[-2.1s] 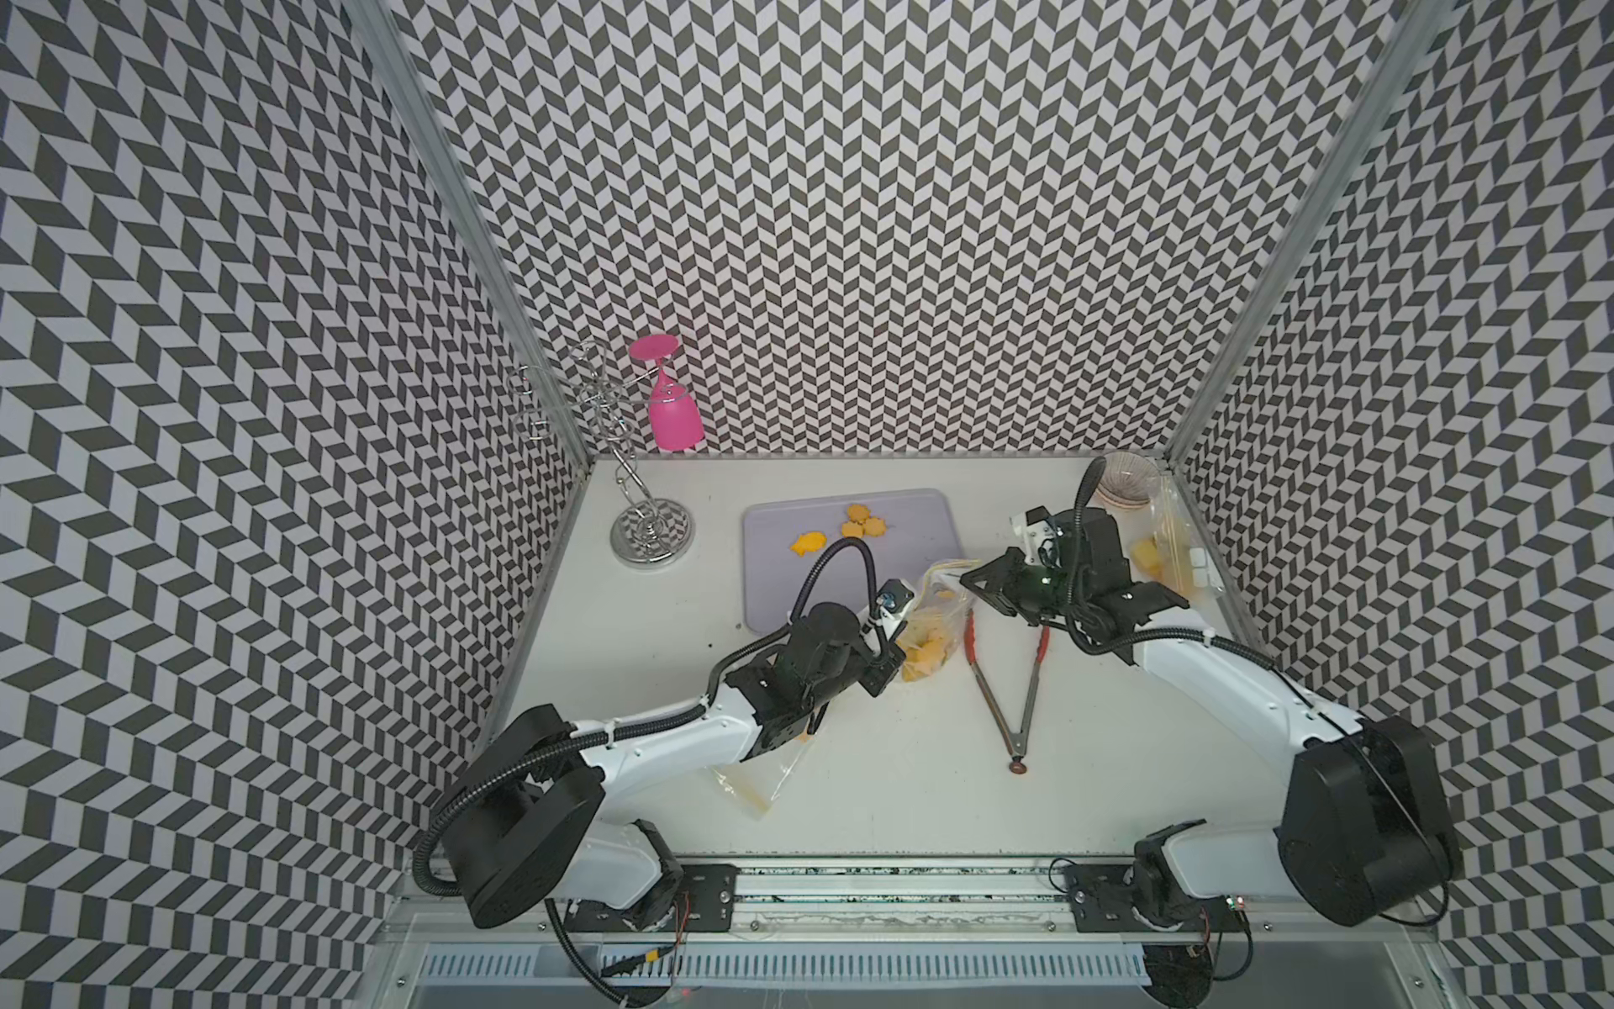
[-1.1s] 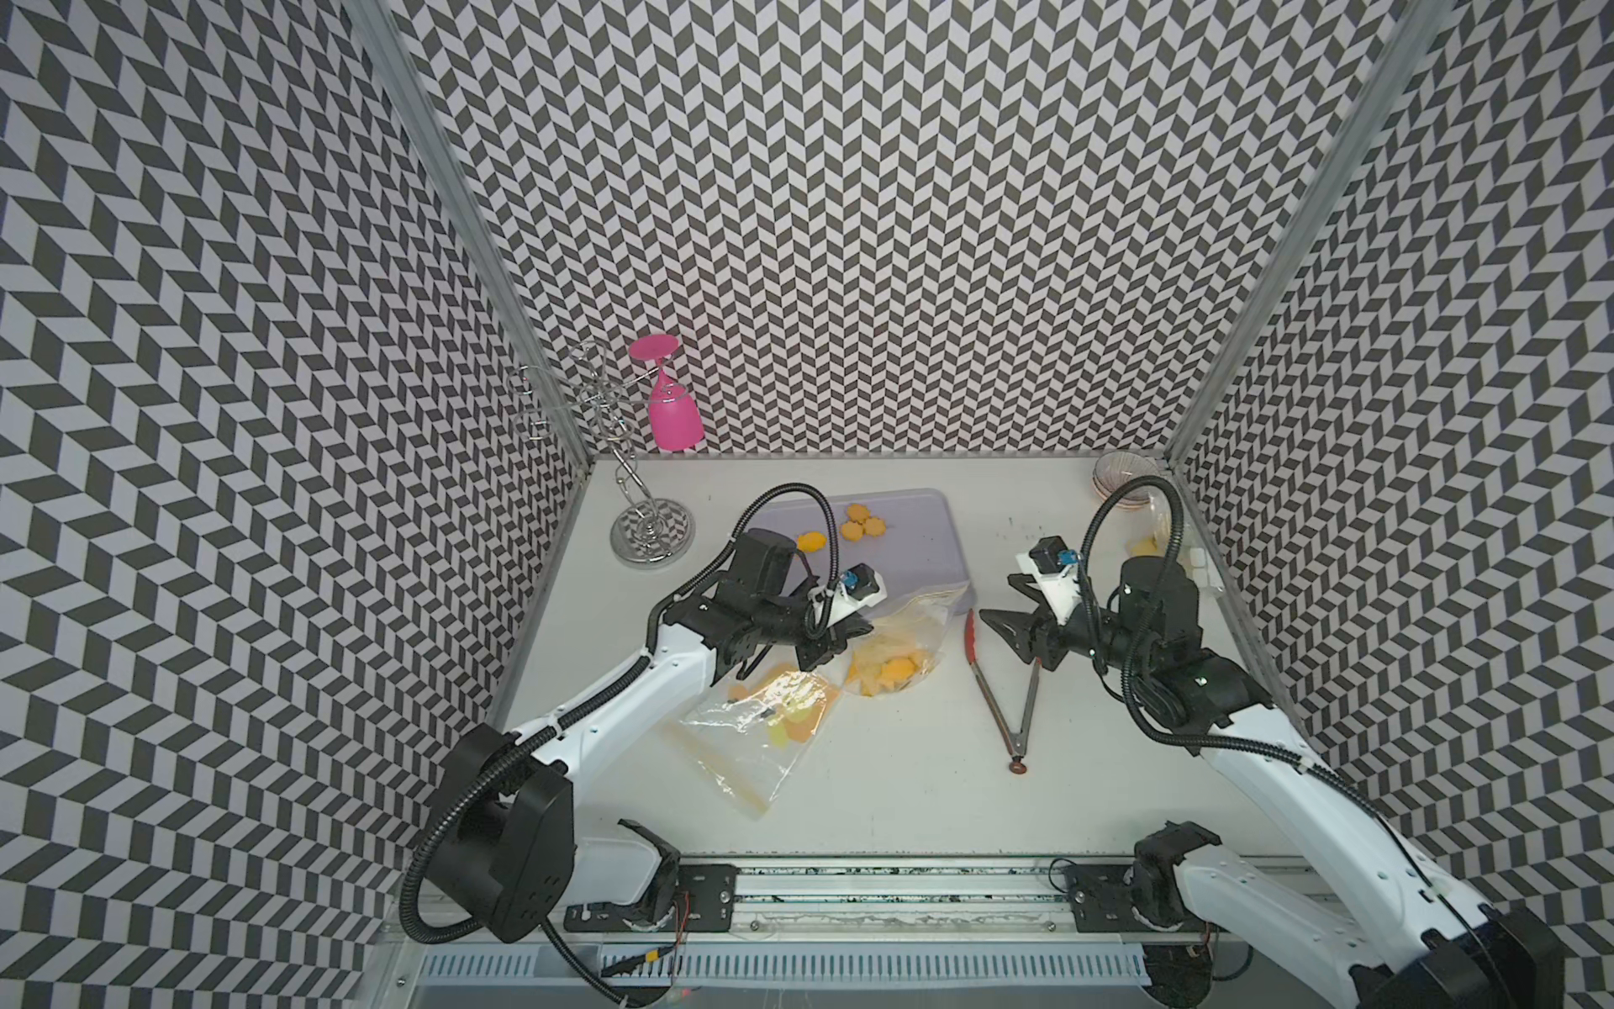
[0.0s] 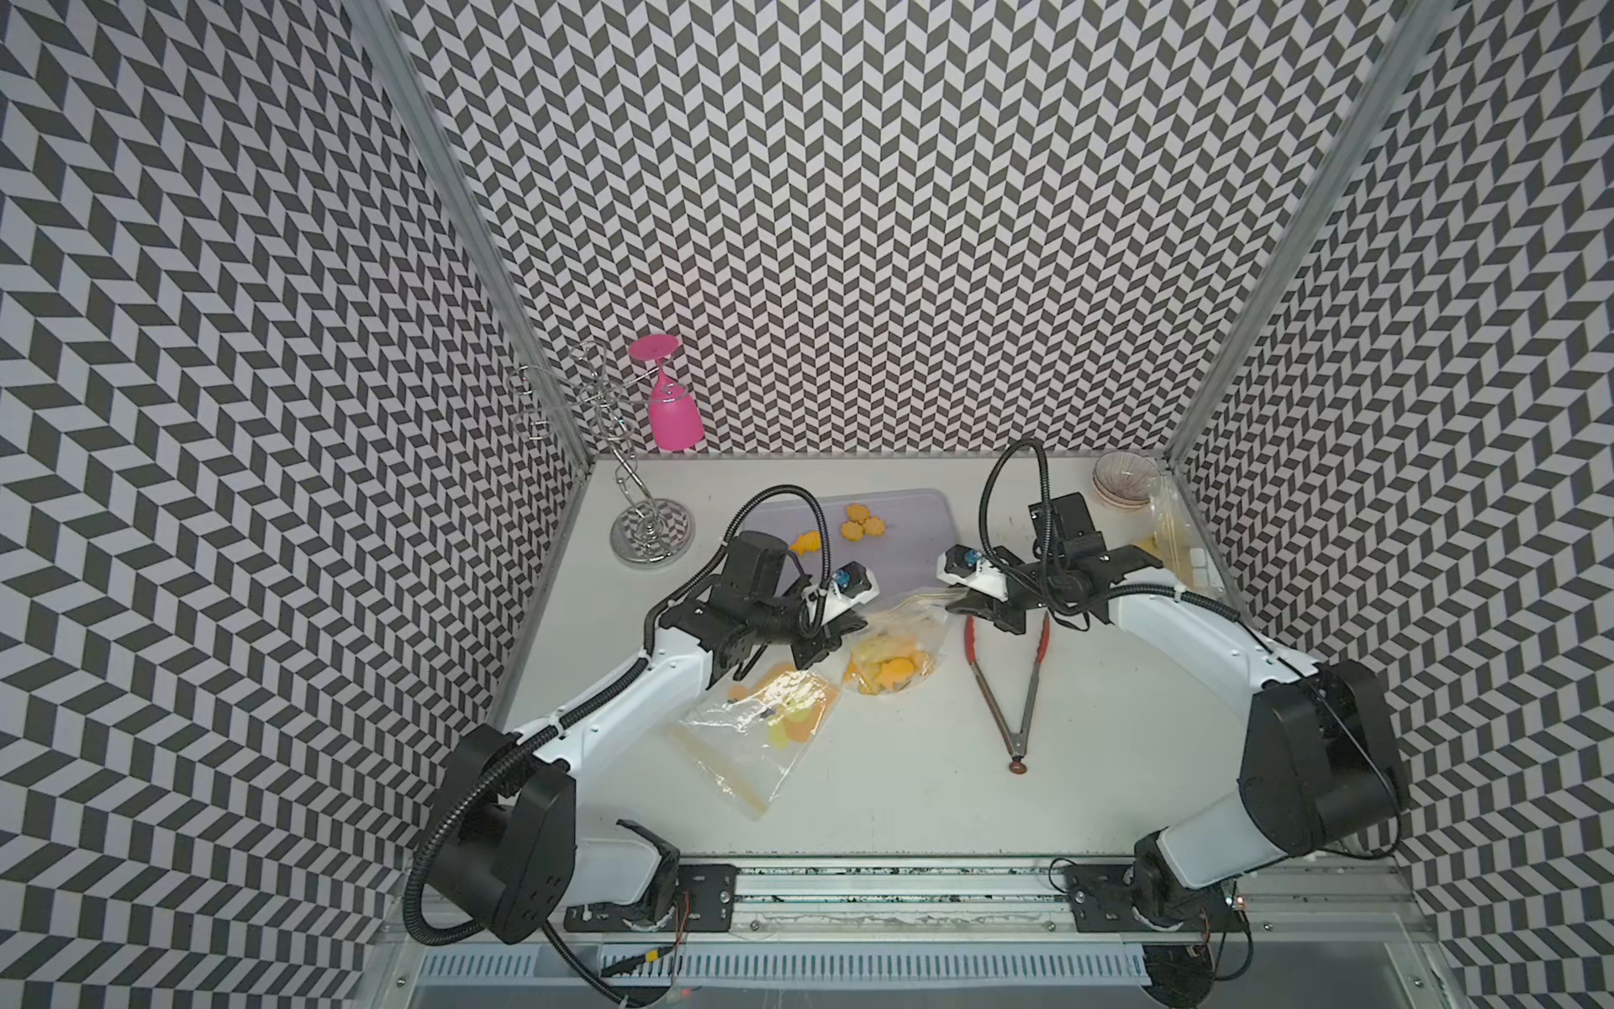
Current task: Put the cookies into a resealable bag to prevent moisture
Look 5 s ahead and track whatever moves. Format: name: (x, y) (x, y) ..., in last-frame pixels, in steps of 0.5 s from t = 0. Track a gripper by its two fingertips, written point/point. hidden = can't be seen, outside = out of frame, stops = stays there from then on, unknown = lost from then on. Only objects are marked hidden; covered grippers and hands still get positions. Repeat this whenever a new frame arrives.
clear resealable bag full of cookies: (898, 643) (914, 641) (916, 666) stops
robot's left gripper: (865, 623)/(866, 624) (867, 610)/(868, 611) (881, 634)/(881, 635) (882, 639)/(882, 640) (883, 635)/(883, 635) (883, 635)/(884, 636) stops
robot's right gripper: (948, 607)/(949, 594) (970, 613)/(971, 611) (975, 657)/(981, 645) (975, 645)/(977, 640) (967, 638)/(968, 637) (956, 648)/(958, 640) (949, 642)/(949, 639) (940, 645)/(941, 640) (929, 645)/(929, 639) (915, 647)/(915, 642) (905, 649)/(907, 631)

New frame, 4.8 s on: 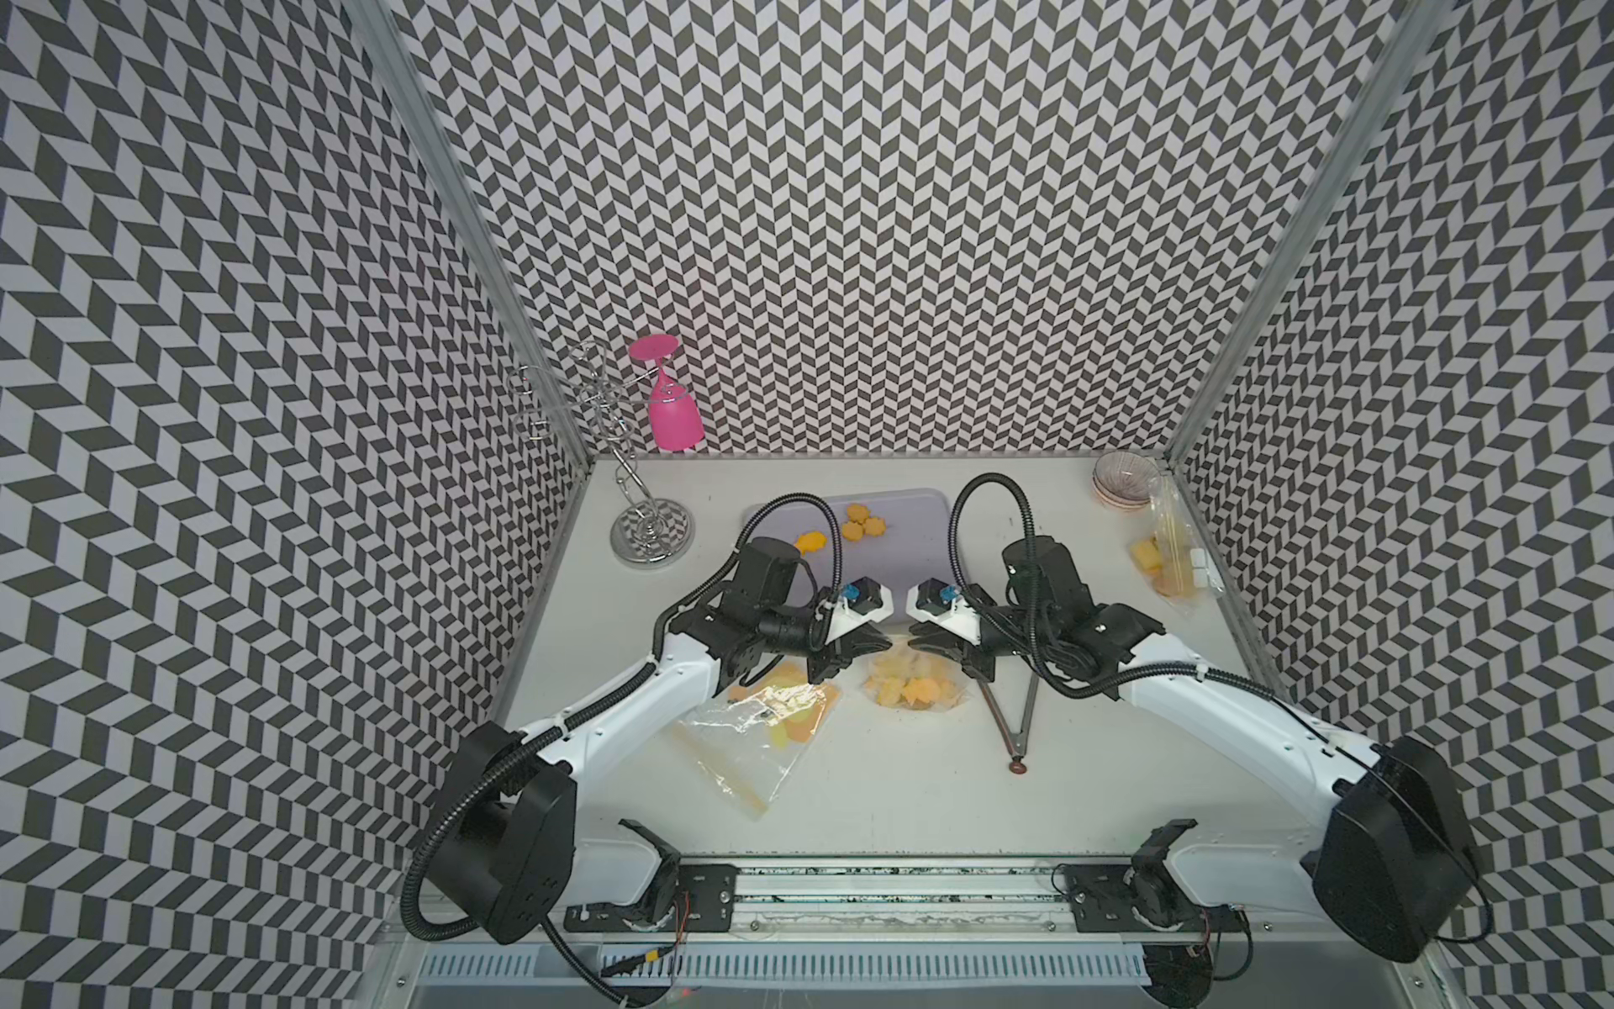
clear resealable bag full of cookies: (913, 674) (911, 675) (911, 675) (913, 674) (916, 673) (920, 672) (923, 671) (923, 671) (923, 671) (924, 664) (954, 610)
robot's left gripper: (891, 644)/(891, 645) (891, 647)/(891, 648) (890, 644)/(890, 645) (890, 639)/(890, 640) (888, 637)/(888, 638) (894, 633)/(897, 648) (900, 637)/(904, 652) (910, 644)/(913, 660) (913, 643)/(914, 648) (897, 629)/(899, 634) (808, 550)/(854, 580)
robot's right gripper: (909, 645)/(910, 635) (898, 641)/(899, 639) (894, 648)/(895, 635) (919, 638)/(920, 636) (950, 645)/(953, 635) (970, 658)/(970, 656) (968, 660)/(969, 658) (968, 663)/(969, 660) (967, 662)/(968, 660) (965, 657)/(966, 655) (976, 614)/(978, 612)

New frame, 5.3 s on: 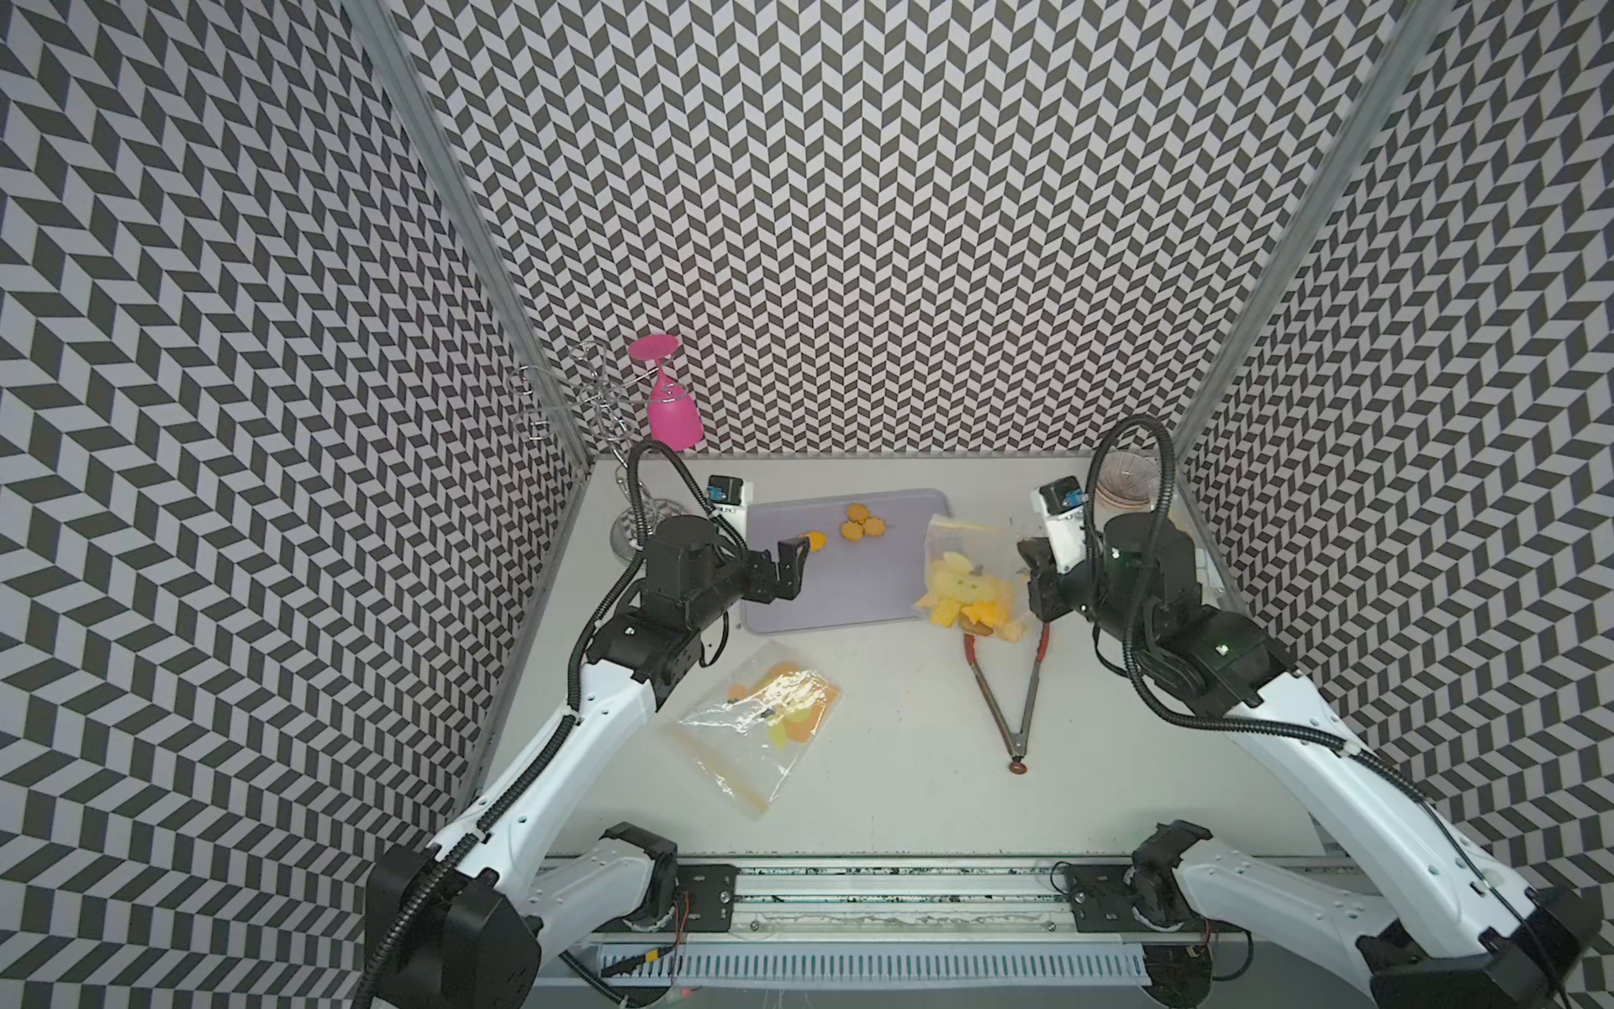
clear resealable bag full of cookies: (971, 578) (1084, 532) (1129, 566) (1143, 559) stops
clear resealable bag with a few cookies: (759, 726) (759, 726) (759, 726) (759, 726) (759, 726) (759, 726) (759, 726) (814, 719) (877, 710) (909, 712) (910, 714)
robot's left gripper: (748, 534)/(809, 542) (747, 549)/(806, 555) (738, 572)/(797, 574) (695, 610)/(754, 589) (664, 657)/(718, 619) (657, 663)/(709, 621) (656, 659)/(706, 619) (680, 647)/(729, 614) (750, 656)/(788, 638) (806, 703)/(823, 698) (823, 723)/(839, 719)
robot's right gripper: (1023, 545)/(1025, 544) (1111, 518)/(1113, 518) (1170, 534)/(1173, 535) (1106, 511)/(1179, 520) (878, 635)/(921, 619) (821, 697)/(858, 675) (793, 689)/(822, 670) (830, 697)/(832, 696) (943, 692)/(944, 692) (965, 710)/(966, 710) (965, 712)/(966, 712)

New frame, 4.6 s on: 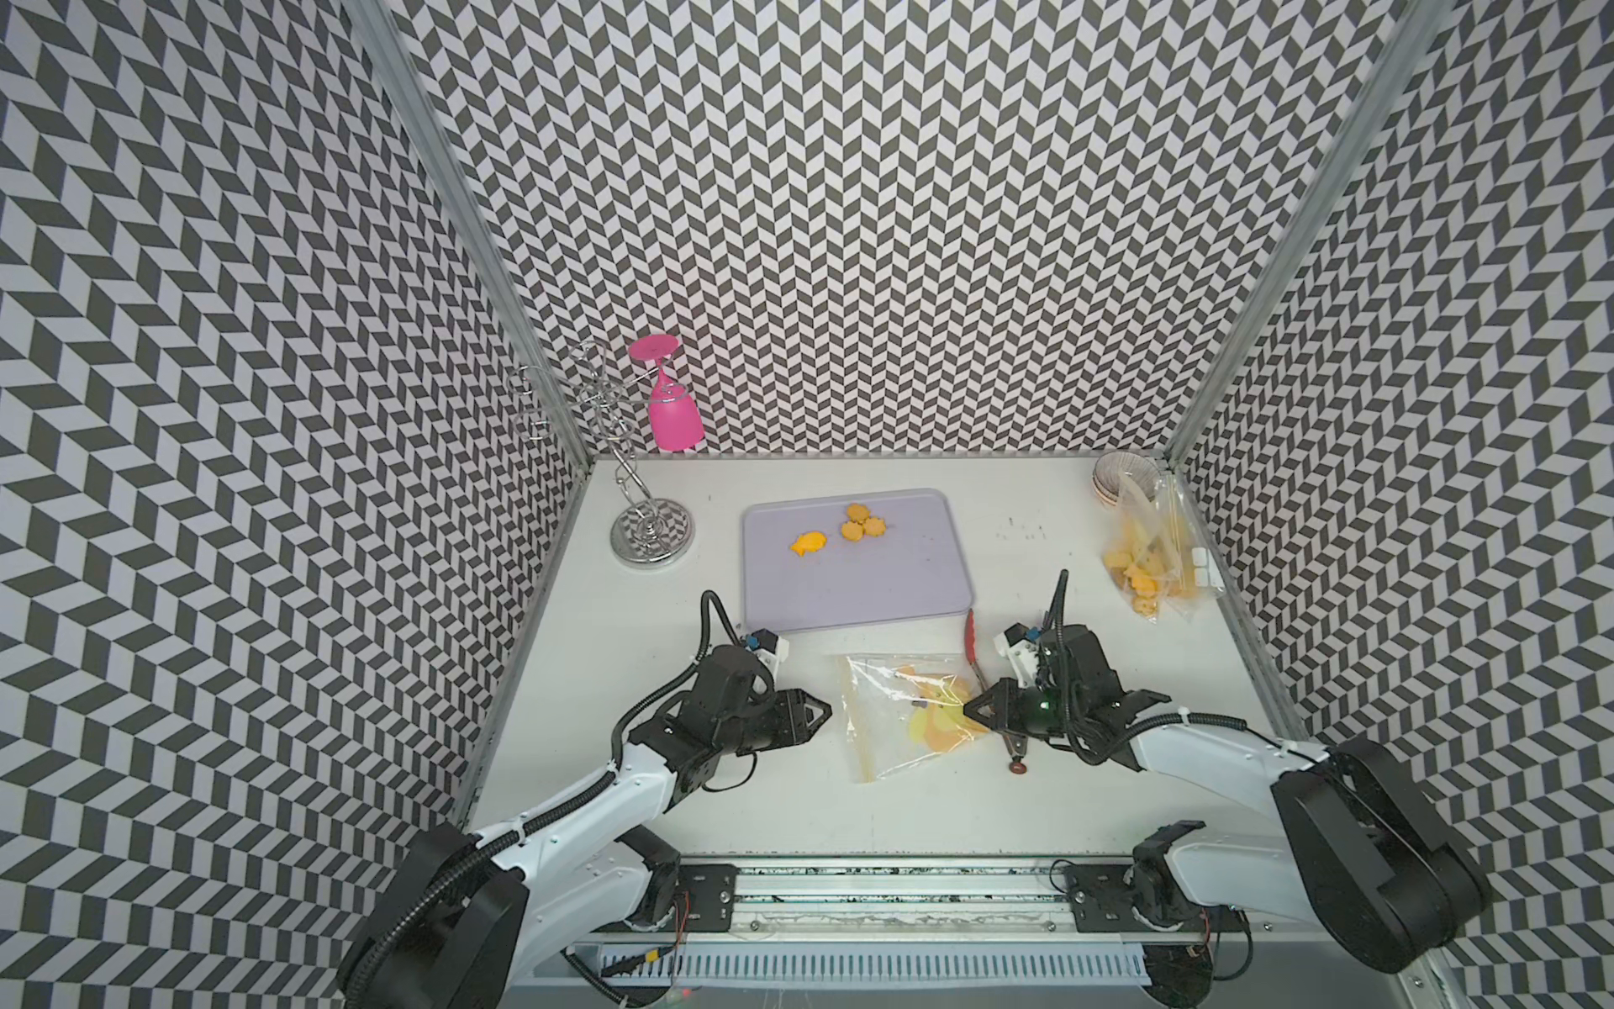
clear resealable bag with a few cookies: (910, 714) (910, 714) (910, 719) (918, 724) (922, 726) (925, 724) (920, 719) (917, 684) (835, 595) (732, 601) (655, 609)
robot's left gripper: (813, 715)/(830, 711) (825, 724)/(840, 720) (833, 730)/(845, 727) (842, 739)/(855, 735) (863, 752)/(874, 748) (866, 747)/(867, 746) (862, 740)/(868, 737) (868, 732)/(869, 731) (803, 617)/(804, 617) (614, 549)/(616, 549) (668, 616)/(669, 616)
robot's right gripper: (965, 711)/(966, 711) (965, 712)/(966, 712) (966, 717)/(967, 717) (975, 738)/(976, 738) (977, 731)/(978, 732) (979, 729)/(980, 730) (978, 727)/(978, 728) (978, 726)/(978, 728) (958, 622)/(996, 640) (1002, 658)/(1063, 678) (976, 700)/(1040, 712)

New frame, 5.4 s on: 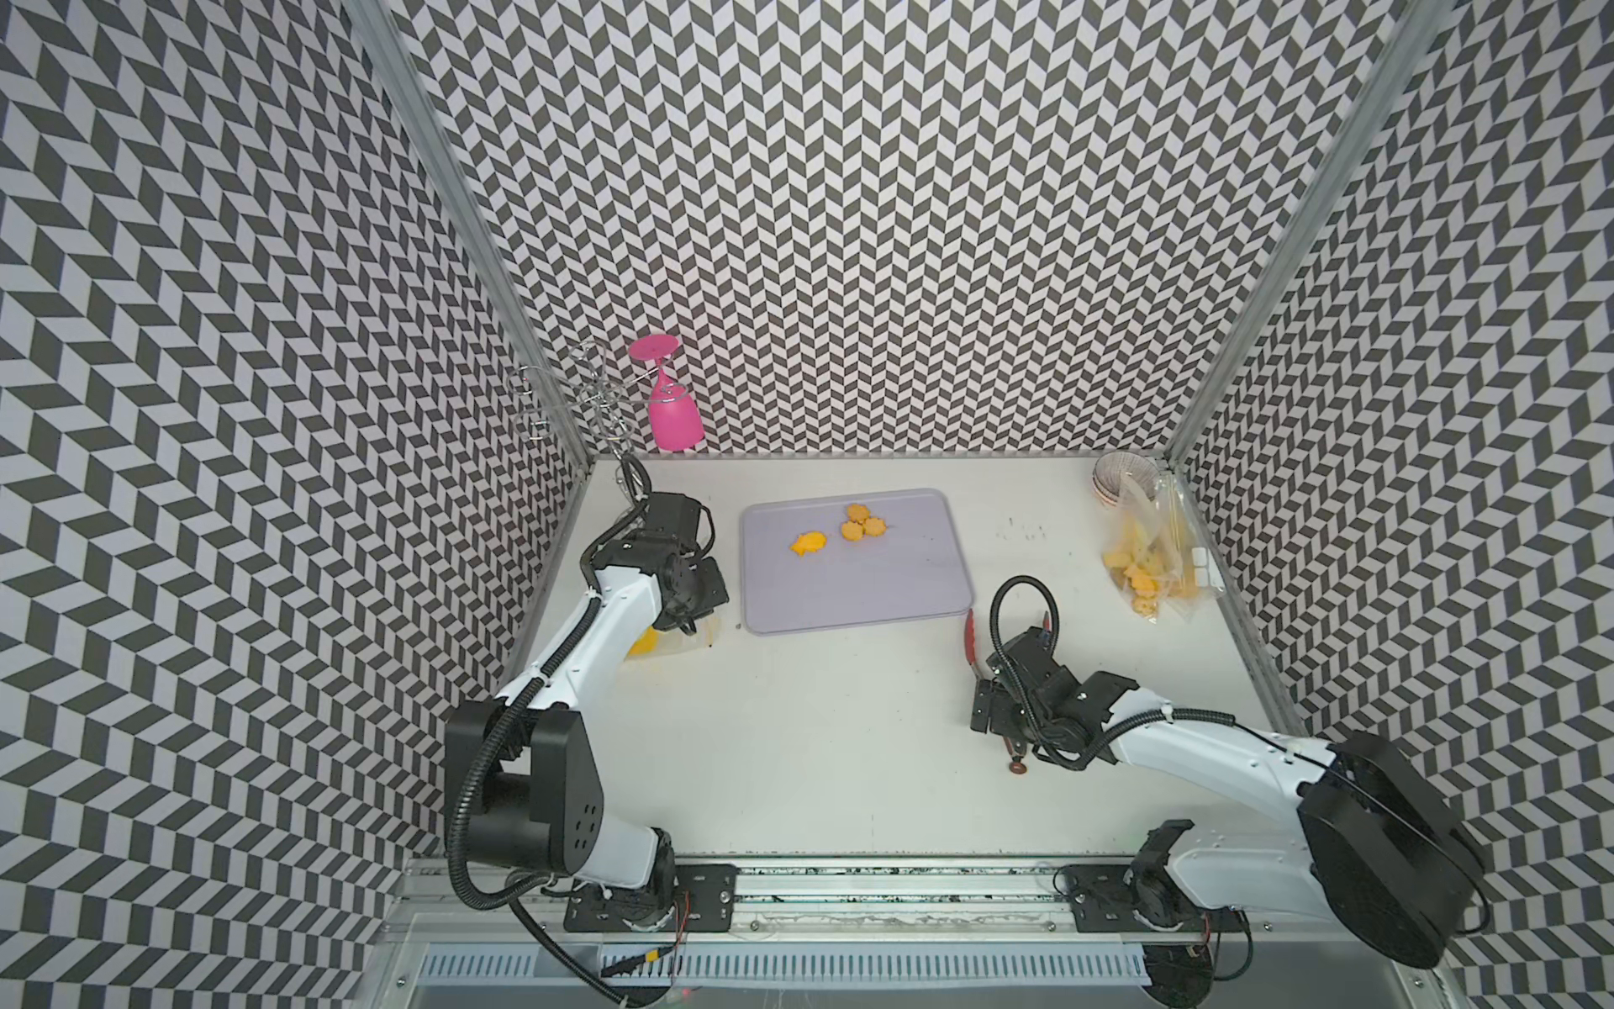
clear resealable bag with a few cookies: (671, 623) (666, 610) (677, 586) (690, 573) (702, 571) (709, 573) (713, 574) (716, 575) (731, 563) stops
red-tipped tongs: (1011, 689) (1014, 689) (1023, 681) (993, 637) (950, 593) (925, 569) (921, 563) (918, 557) (946, 547) (840, 570) (850, 583)
round golden cookie: (875, 527) (875, 527) (875, 527) (875, 527) (875, 527) (875, 527) (876, 529) (878, 530) (900, 510) (787, 535) (799, 557)
robot's left gripper: (702, 603)/(702, 603) (697, 590)/(698, 590) (710, 579)/(711, 578) (718, 569)/(719, 569) (733, 582)/(734, 582) (734, 585)/(735, 584) (735, 585)/(736, 585) (744, 588)/(744, 588) (763, 569)/(763, 569) stops
robot's right gripper: (978, 708)/(1041, 721) (985, 696)/(1036, 706) (1001, 692)/(1047, 702) (984, 645)/(1028, 646) (924, 589)/(960, 580) (913, 578)/(947, 563) (898, 567)/(928, 553) (908, 570)/(931, 559) (933, 562)/(955, 554) (851, 583)/(867, 570) (851, 598)/(864, 587)

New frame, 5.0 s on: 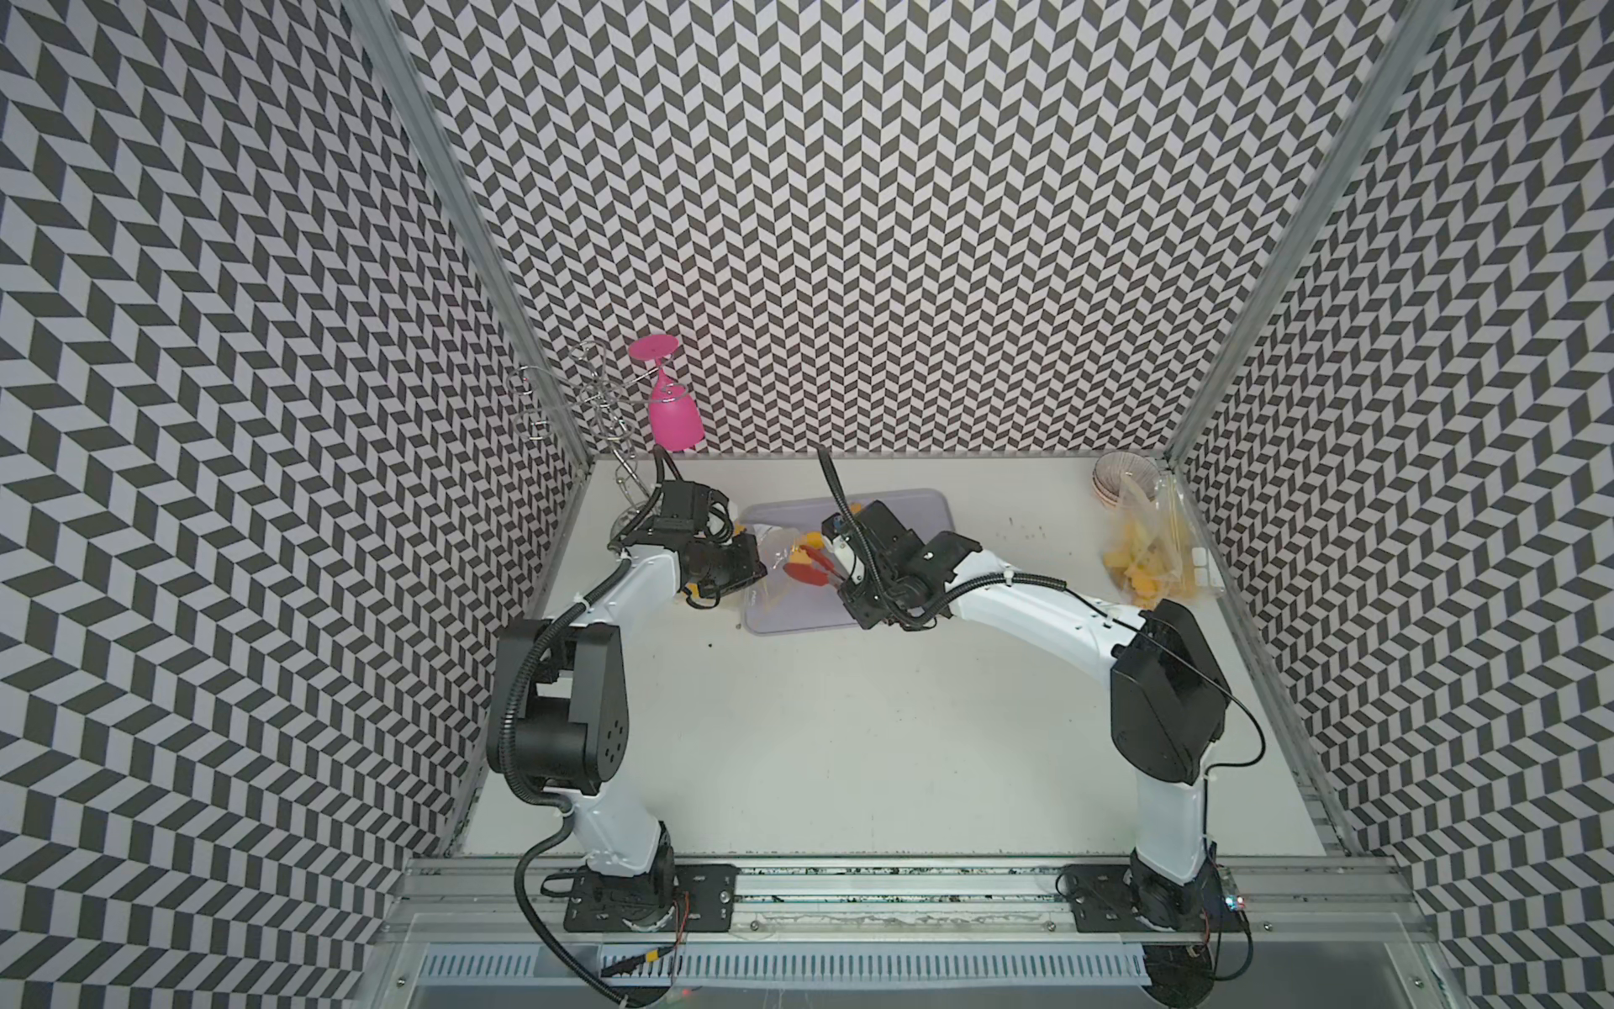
red-tipped tongs: (850, 583) (827, 587) (817, 586) (818, 588) (837, 591) (855, 594) (853, 587) (842, 578) (852, 571) (860, 560) (827, 570)
robot's left gripper: (766, 571)/(767, 570) (771, 569)/(772, 569) (772, 568)/(772, 568) (771, 568)/(771, 568) (760, 565)/(760, 565) (730, 558)/(731, 557) (729, 557)/(730, 557) (729, 556)/(730, 556) (735, 557)/(735, 557) (755, 565)/(755, 565) (756, 566)/(757, 566)
robot's right gripper: (851, 598)/(864, 587) (830, 608)/(842, 594) (806, 600)/(826, 580) (815, 605)/(838, 582) (864, 605)/(892, 585) (859, 614)/(887, 598) (838, 608)/(873, 591) (832, 587)/(859, 574) (858, 589)/(879, 579) (864, 573)/(884, 561) (843, 591)/(858, 578)

